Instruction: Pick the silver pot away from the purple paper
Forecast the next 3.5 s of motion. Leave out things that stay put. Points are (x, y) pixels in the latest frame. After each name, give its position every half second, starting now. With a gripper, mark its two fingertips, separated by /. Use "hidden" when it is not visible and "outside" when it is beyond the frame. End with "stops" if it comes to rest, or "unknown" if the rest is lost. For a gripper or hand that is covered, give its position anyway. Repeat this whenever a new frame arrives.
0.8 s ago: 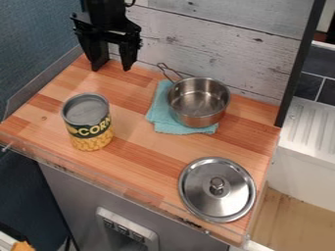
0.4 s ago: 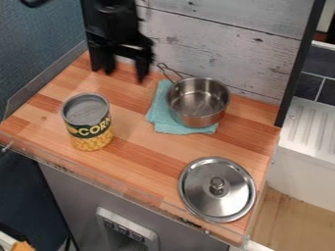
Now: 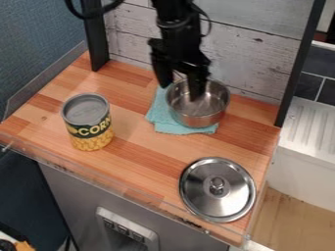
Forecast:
silver pot with wire handle: (198, 102) (193, 101) (188, 100) (167, 90) (137, 72) (98, 69) (89, 85) (93, 86)
black robot gripper: (165, 87)/(194, 101) (179, 101)/(198, 111) (193, 114)/(201, 121) (182, 106)/(187, 112) (156, 85)/(160, 90) (122, 81)/(126, 85) (111, 96)/(116, 100) (116, 99)/(120, 103)

